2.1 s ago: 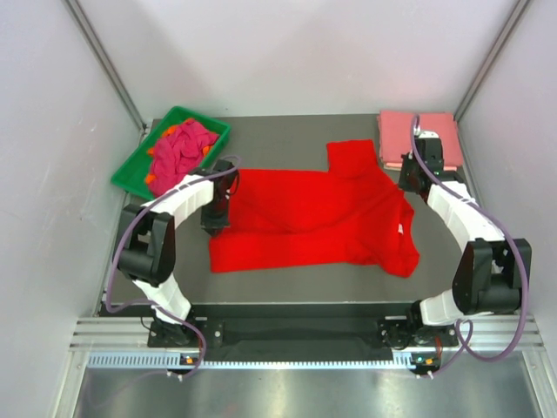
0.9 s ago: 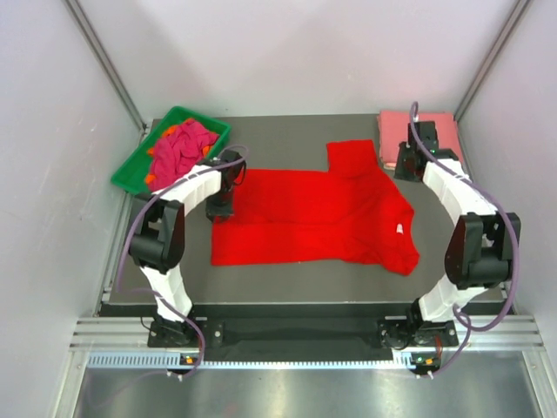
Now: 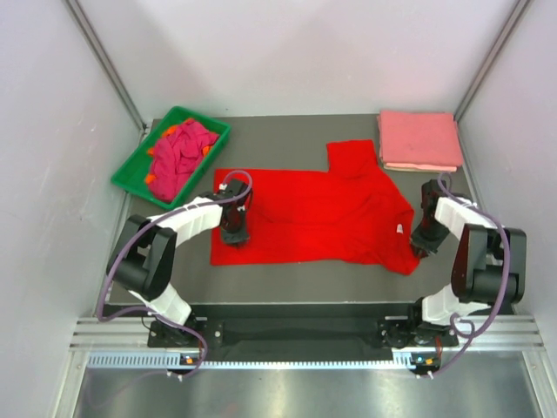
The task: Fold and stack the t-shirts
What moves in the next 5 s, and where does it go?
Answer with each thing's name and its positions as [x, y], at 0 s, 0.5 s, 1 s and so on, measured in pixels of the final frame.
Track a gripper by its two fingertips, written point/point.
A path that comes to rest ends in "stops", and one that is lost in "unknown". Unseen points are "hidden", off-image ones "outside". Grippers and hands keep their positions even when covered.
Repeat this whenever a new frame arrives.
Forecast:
robot's left gripper: [238, 246]/[242, 245] [236, 244]/[239, 244] [240, 245]/[244, 246] [239, 244]/[243, 245] [277, 208]/[285, 208] [328, 198]/[334, 197] [358, 200]/[364, 200] [365, 208]/[372, 209] [368, 207]/[368, 207] [367, 205]/[367, 205] [364, 208]/[364, 208]
robot's right gripper: [418, 256]/[421, 258] [424, 251]/[427, 253] [411, 265]/[417, 270] [423, 262]/[423, 262] [425, 242]/[432, 246] [391, 187]/[400, 190] [385, 191]/[394, 193] [384, 198]/[391, 199] [388, 197]/[388, 197] [387, 187]/[387, 187] [376, 177]/[376, 177]

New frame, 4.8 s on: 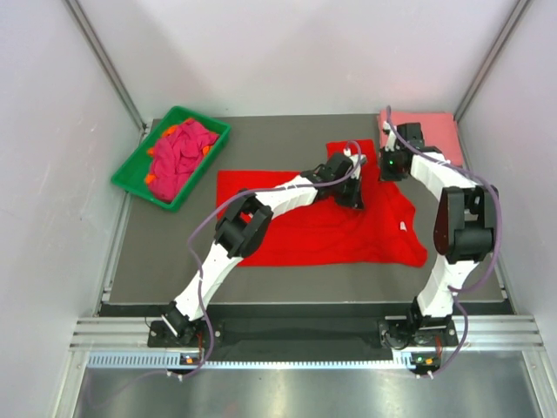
robot's left gripper: [364, 209]/[364, 209] [363, 207]/[363, 207] [362, 200]/[362, 200] [354, 201]/[354, 201] [346, 197]/[346, 197] [344, 197]/[344, 197] [325, 203]/[329, 204] [289, 241]/[294, 242] [270, 248]/[275, 248] [247, 177]/[255, 175] [245, 176]/[251, 175]
robot's right gripper: [379, 180]/[379, 180] [373, 175]/[373, 175] [374, 174]/[374, 174] [371, 173]/[371, 173] [371, 175]/[371, 175] [368, 173]/[370, 172] [388, 189]/[394, 191] [414, 252]/[417, 253] [420, 253]/[423, 254] [390, 162]/[400, 165] [360, 156]/[369, 157]

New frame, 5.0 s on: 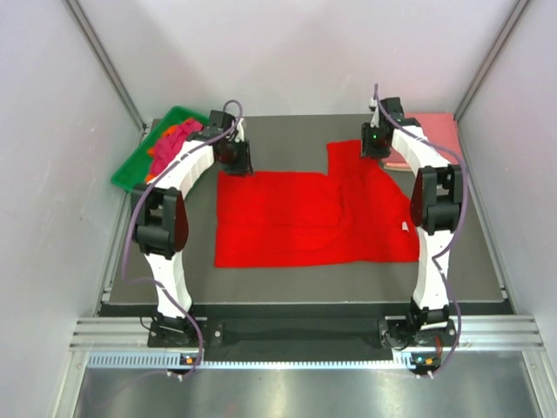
robot's left gripper: [247, 176]/[254, 175] [299, 196]/[304, 196] [329, 208]/[333, 208] [341, 203]/[346, 203] [353, 210]/[358, 210] [348, 204]/[353, 205] [348, 206]/[353, 207] [357, 214]/[360, 214] [359, 214]/[362, 215] [365, 212]/[365, 212] [352, 210]/[352, 210]
robot's right gripper: [359, 158]/[368, 158] [355, 174]/[363, 173] [355, 177]/[362, 175] [356, 179]/[357, 179] [369, 181]/[369, 181] [387, 220]/[387, 220] [393, 220]/[393, 220] [393, 220]/[393, 220] [394, 220]/[394, 220] [396, 211]/[396, 211] [397, 184]/[397, 184]

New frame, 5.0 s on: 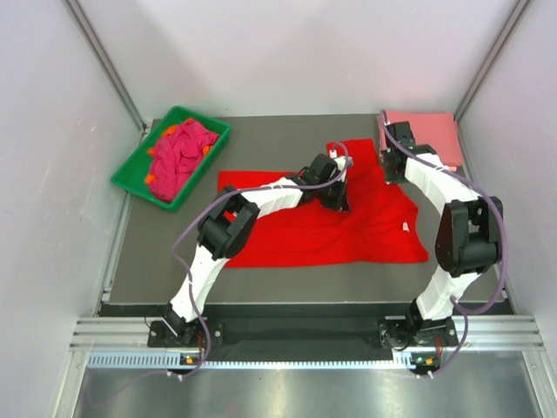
robot's left gripper: [349, 210]/[349, 210] [343, 201]/[343, 201] [343, 206]/[343, 206] [357, 205]/[357, 205] [345, 201]/[345, 201] [301, 162]/[301, 162] [257, 161]/[259, 161] [238, 164]/[241, 163] [229, 168]/[234, 168] [221, 172]/[226, 171] [219, 176]/[224, 176]
robot's right gripper: [397, 181]/[397, 181] [388, 177]/[388, 177] [374, 172]/[377, 172] [375, 174]/[377, 174] [380, 209]/[382, 209] [368, 178]/[370, 178] [358, 166]/[364, 167] [355, 137]/[363, 138] [370, 141]/[380, 144] [369, 138]/[376, 140] [368, 139]/[375, 141]

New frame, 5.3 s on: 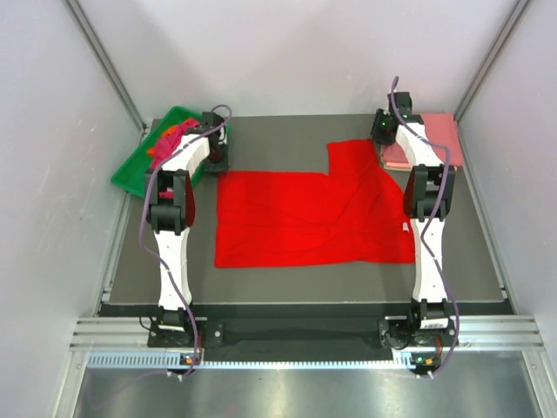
robot's right gripper: [368, 140]/[375, 142] [369, 143]/[371, 143] [360, 147]/[360, 147] [350, 156]/[351, 157] [346, 140]/[353, 141] [350, 146]/[359, 146] [355, 150]/[355, 150] [354, 148]/[354, 148] [364, 146]/[364, 146] [382, 154]/[382, 154] [392, 165]/[392, 165]

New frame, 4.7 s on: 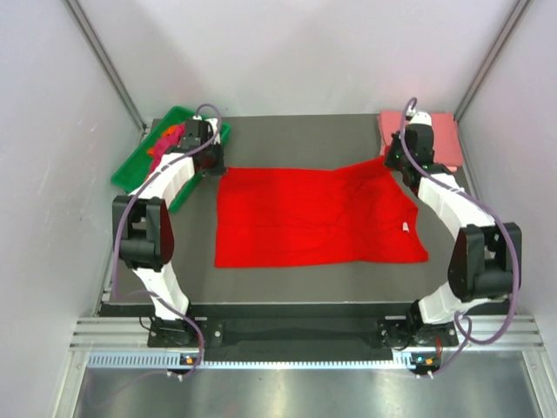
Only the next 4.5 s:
red t-shirt: [320, 214] [320, 219] [320, 224] [320, 228] stops
robot's left gripper: [225, 172]/[225, 172] [221, 175]/[221, 175] [218, 190]/[218, 190] [204, 205]/[210, 204] [217, 201]/[222, 200] [231, 201]/[233, 201] [227, 218]/[228, 218] [229, 197]/[230, 197] [226, 217]/[227, 217] [225, 216]/[225, 215]
robot's right gripper: [388, 155]/[388, 155] [398, 172]/[398, 172] [401, 189]/[401, 189] [390, 218]/[390, 218] [386, 225]/[386, 225] [383, 231]/[383, 231] [389, 230]/[389, 230] [388, 230]/[388, 230] [392, 228]/[392, 228] [401, 213]/[401, 213]

